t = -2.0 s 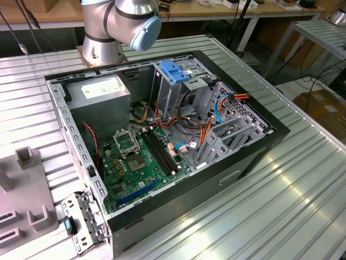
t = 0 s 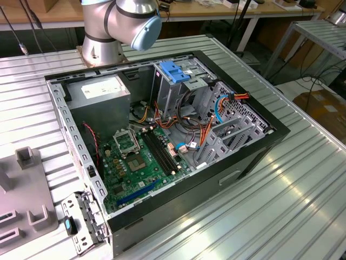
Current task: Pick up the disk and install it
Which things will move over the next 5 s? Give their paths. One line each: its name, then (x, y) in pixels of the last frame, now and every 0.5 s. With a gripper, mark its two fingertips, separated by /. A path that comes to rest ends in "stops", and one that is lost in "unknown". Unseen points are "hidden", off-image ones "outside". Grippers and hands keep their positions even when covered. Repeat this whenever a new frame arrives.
hard disk in blue caddy: hidden hidden hidden (1, 81) (2, 76) (3, 72) (3, 68) (4, 64) (4, 60) (5, 57) (5, 56)

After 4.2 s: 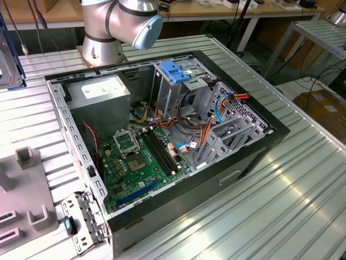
hard disk in blue caddy: (4, 58) (5, 57) (5, 55) (5, 53) (6, 52) (8, 51) (11, 50) (15, 50) (19, 50) (23, 50) (26, 50)

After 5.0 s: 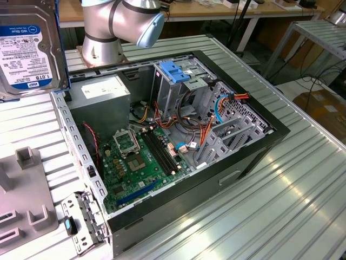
hard disk in blue caddy: (26, 50) (27, 50) (27, 50) (31, 50) (35, 49) (40, 49) (43, 48) (46, 48) (49, 48) (52, 47) (55, 47)
gripper: outside outside outside outside outside/(2, 39) (4, 28)/(6, 39) (8, 28)/(11, 38) (12, 27)/(15, 38) (16, 27)/(20, 37) (20, 27)/(23, 37) (23, 27)/(27, 37)

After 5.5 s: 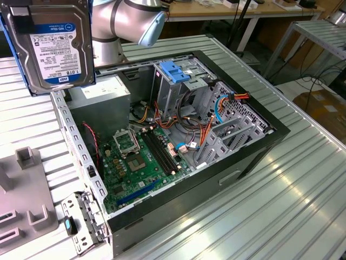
hard disk in blue caddy: (58, 46) (61, 46) (64, 45) (67, 45) (71, 45) (75, 44) (80, 44) (86, 43) (91, 43) (97, 44) (103, 44)
gripper: (27, 26)/(31, 36) (31, 26)/(35, 36) (35, 26)/(39, 35) (38, 25)/(43, 35) (43, 25)/(47, 35) (48, 24)/(52, 34) (53, 24)/(58, 34) (61, 23)/(66, 33) (67, 23)/(73, 32) (72, 24)/(78, 33) (81, 26)/(87, 35)

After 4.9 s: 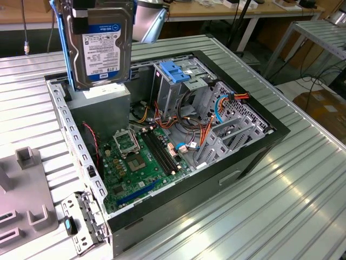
hard disk in blue caddy: (102, 44) (109, 44) (113, 44) (116, 44) (116, 44) (116, 44) (117, 45) (117, 45) (118, 46) (119, 47) (119, 48)
gripper: (79, 26)/(85, 35) (88, 26)/(95, 35) (92, 26)/(98, 34) (94, 25)/(100, 34) (94, 25)/(100, 34) (94, 25)/(101, 34) (95, 26)/(101, 35) (95, 26)/(101, 35) (96, 27)/(102, 36) stops

